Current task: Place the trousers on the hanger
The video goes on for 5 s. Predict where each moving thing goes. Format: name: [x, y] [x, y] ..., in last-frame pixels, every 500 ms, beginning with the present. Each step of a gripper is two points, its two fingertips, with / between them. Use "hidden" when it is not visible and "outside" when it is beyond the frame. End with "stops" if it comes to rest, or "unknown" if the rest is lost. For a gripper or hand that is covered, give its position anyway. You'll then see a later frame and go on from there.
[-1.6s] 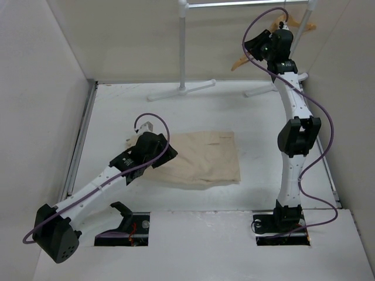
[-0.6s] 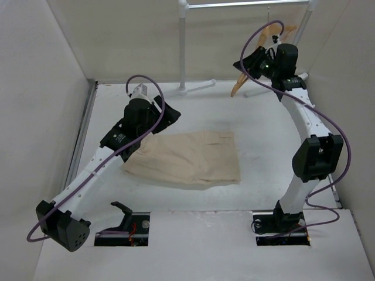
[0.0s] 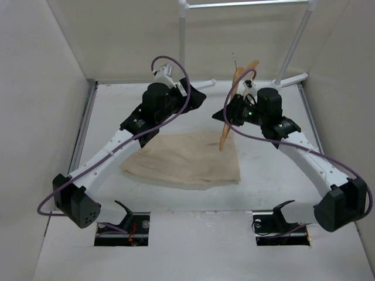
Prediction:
wooden hanger: [237, 102] [236, 120] [235, 138] [233, 148] [232, 152] [232, 153] [233, 155] [236, 156] [236, 155] [225, 156] [211, 157]
beige trousers: [184, 159] [184, 159] [184, 159] [184, 159] [184, 159] [184, 159] [184, 159] [184, 159] [184, 159] [193, 157] [199, 155]
robot's left gripper: [190, 99]/[205, 95] [220, 115]/[235, 116] [225, 119]/[234, 120] [229, 126]/[232, 126] [234, 139]/[236, 138] [226, 145]/[228, 144] [224, 144]/[227, 143] [228, 144]/[230, 143] [227, 144]/[229, 143] [220, 145]/[222, 143] [193, 145]/[195, 144]
robot's right gripper: [213, 115]/[215, 116] [209, 148]/[211, 148] [212, 153]/[214, 154] [217, 159]/[222, 161] [241, 155]/[242, 155] [238, 155]/[242, 158] [234, 152]/[240, 155] [233, 149]/[239, 152] [232, 153]/[234, 154] [242, 141]/[242, 141] [255, 142]/[255, 142]

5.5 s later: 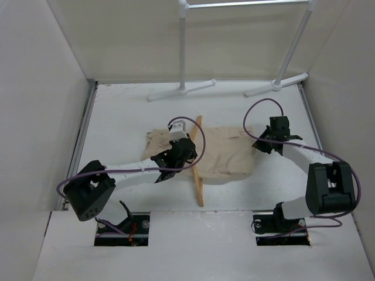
wooden hanger: [196, 160] [199, 151] [205, 133] [219, 130] [217, 134] [222, 132] [241, 88] [248, 46] [259, 40] [259, 44] [255, 43]
beige trousers: [201, 153] [201, 147] [203, 132] [226, 131] [218, 134] [226, 135] [241, 113] [241, 78] [253, 76] [252, 76] [255, 73]
robot's left gripper: [191, 145]/[194, 144] [194, 141]/[197, 141] [201, 118]/[204, 118] [216, 102]/[220, 102] [218, 110]/[222, 111] [203, 104]/[227, 104] [158, 100]/[183, 95] [138, 142]/[161, 136] [130, 145]/[151, 136] [129, 147]/[149, 137] [131, 148]/[152, 137]
robot's right gripper: [254, 145]/[254, 145] [248, 143]/[253, 147] [246, 131]/[252, 135] [216, 136]/[224, 135] [199, 149]/[207, 149] [202, 146]/[205, 147] [216, 106]/[219, 107] [225, 49]/[227, 52] [236, 42]/[237, 45] [238, 49]/[239, 52] [241, 42]/[250, 57]

